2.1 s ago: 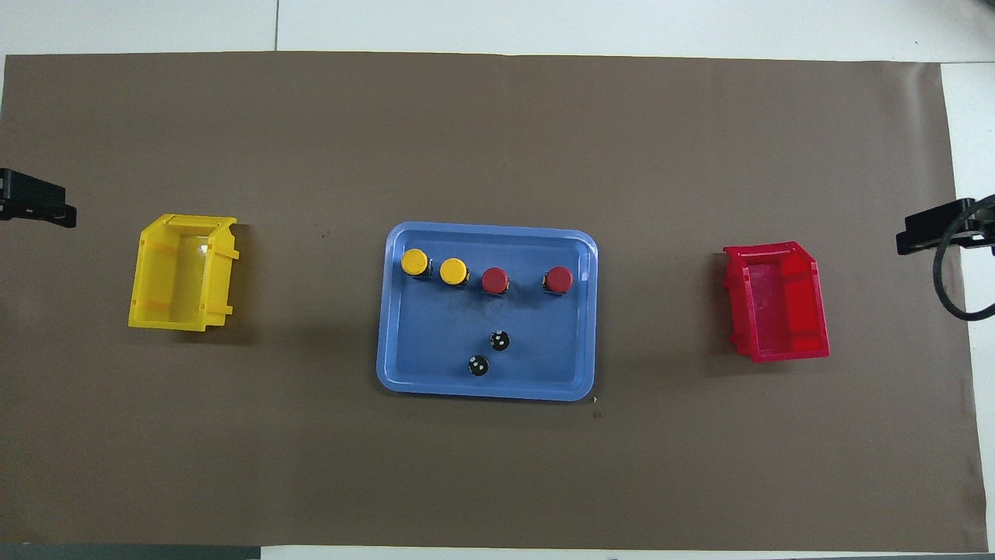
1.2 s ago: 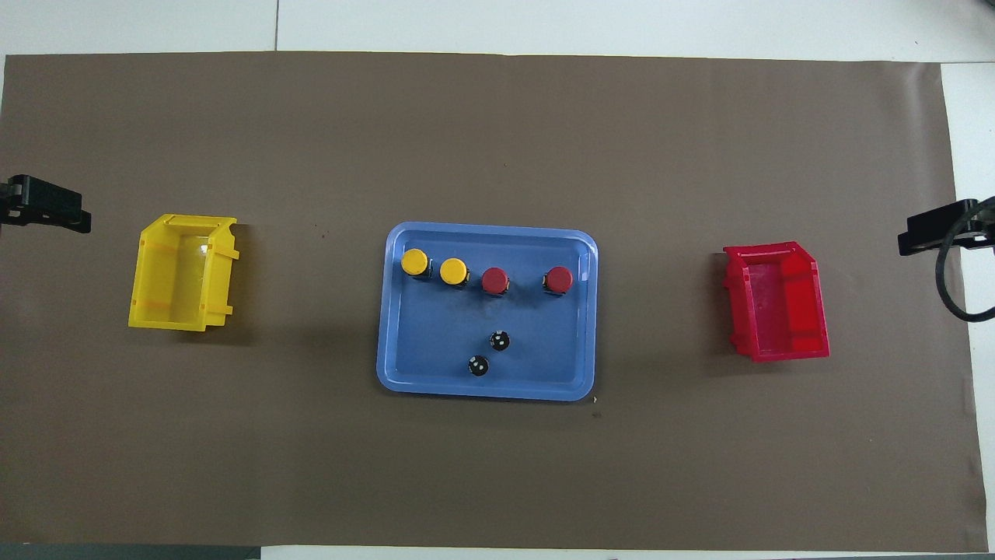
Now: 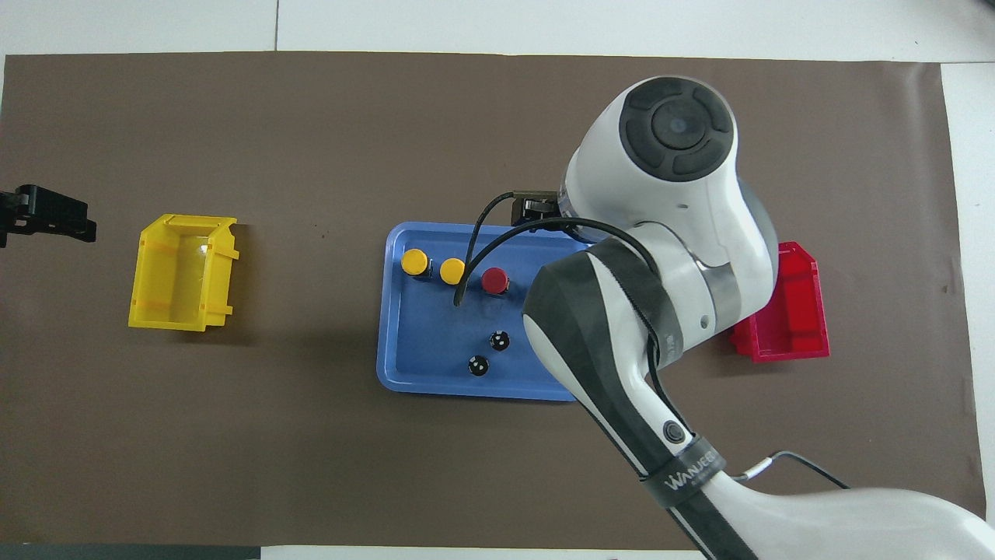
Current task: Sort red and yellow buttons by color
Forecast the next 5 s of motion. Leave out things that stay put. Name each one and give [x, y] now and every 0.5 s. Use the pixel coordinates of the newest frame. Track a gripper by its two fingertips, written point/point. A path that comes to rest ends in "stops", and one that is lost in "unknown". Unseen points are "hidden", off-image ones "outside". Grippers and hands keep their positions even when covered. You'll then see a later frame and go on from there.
red push button: hidden [557, 280] [557, 280] hidden hidden hidden hidden [794, 317] [785, 323] stops
robot's left gripper: [85, 230]/[0, 236] [89, 248]/[6, 256] [86, 255]/[3, 264] [89, 255]/[6, 263] [217, 245]/[146, 259] [373, 259]/[313, 273] [411, 264]/[360, 276] [422, 265]/[373, 276] [429, 262]/[383, 273] [430, 250]/[391, 259] [426, 252]/[397, 260]
robot's right gripper: [610, 229]/[541, 224] [592, 265]/[532, 261] [587, 270]/[535, 267] [580, 281]/[535, 281] [571, 273]/[545, 273] [632, 256]/[603, 256] [804, 288]/[776, 293] [821, 301]/[794, 307] [803, 310]/[778, 316] [793, 320]/[768, 325] [802, 315]/[764, 323]

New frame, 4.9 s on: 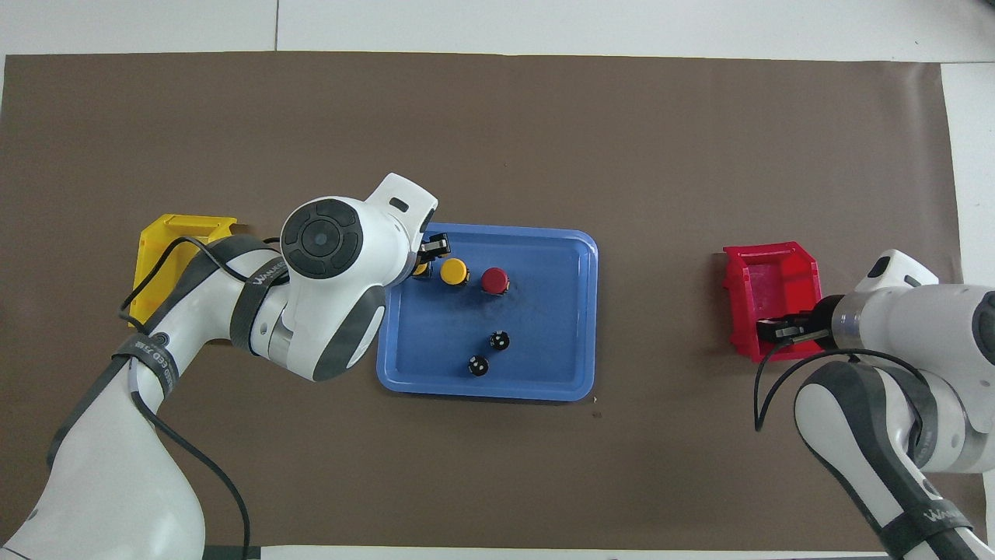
yellow push button: [415, 263] [402, 263] [202, 225] [147, 261] [160, 277] [170, 289] [173, 293] [176, 294] [177, 294] [177, 294] hidden
red push button: [494, 282] [494, 282] [494, 282] [494, 282] hidden hidden hidden hidden hidden hidden [794, 264]
robot's left gripper: [428, 251]/[394, 260] [412, 247]/[387, 255] [195, 207]/[166, 215] [146, 244]/[119, 249] [161, 269]/[136, 274] [177, 278]/[152, 282] [183, 282]/[158, 286] [178, 277]/[142, 283] [125, 267]/[54, 276] [72, 278]/outside [279, 239]/[208, 250]
robot's right gripper: [801, 316]/[763, 324] [821, 291]/[781, 301] [706, 238]/[658, 241] [531, 252]/[483, 248] [521, 261]/[476, 257] [523, 269]/[479, 265] [523, 275]/[479, 271] [518, 282]/[475, 280] [515, 282]/[489, 280] [675, 246]/[643, 246] [831, 256]/[800, 259]

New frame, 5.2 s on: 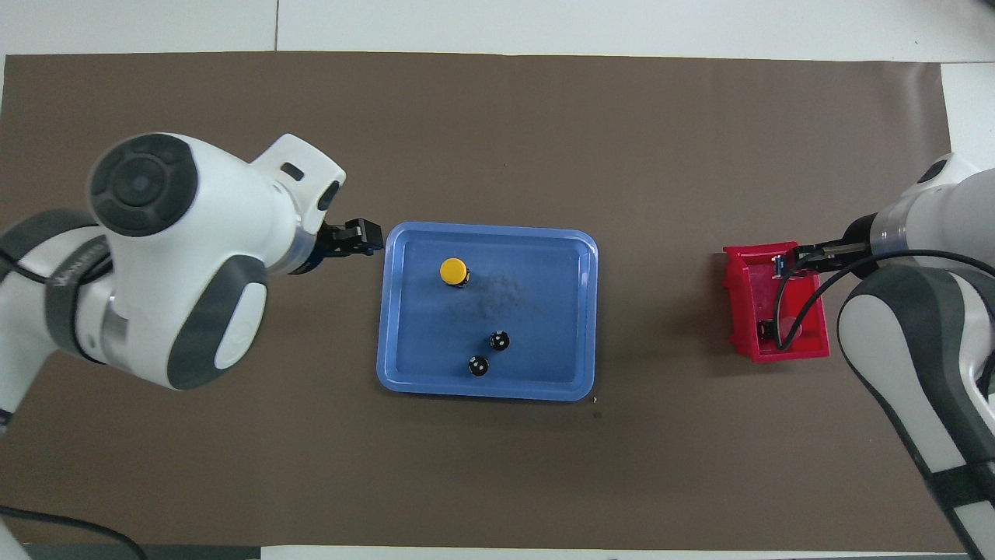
red push button: [794, 264] [779, 277] [775, 287] stops
yellow push button: [454, 272] hidden hidden hidden [280, 224] [232, 223] [155, 221] [163, 235] [179, 246] stops
robot's left gripper: [362, 245]/[296, 256] [465, 277]/[406, 287] [475, 268]/[419, 278] [464, 267]/[437, 273] [388, 239]/[359, 245] [185, 207]/[156, 211] [158, 213]/[130, 217] [169, 228]/[142, 232] [185, 239]/[159, 244] [198, 237]/[161, 243] [171, 220]/[123, 228]
robot's right gripper: [820, 262]/[791, 264] [797, 274]/[770, 276] [790, 282]/[763, 284] [793, 289]/[768, 292] [790, 293]/[765, 296] [795, 291]/[762, 294] [815, 276]/[780, 280] [938, 269]/[862, 277] outside/[940, 271] outside/[936, 266] outside/[943, 260]

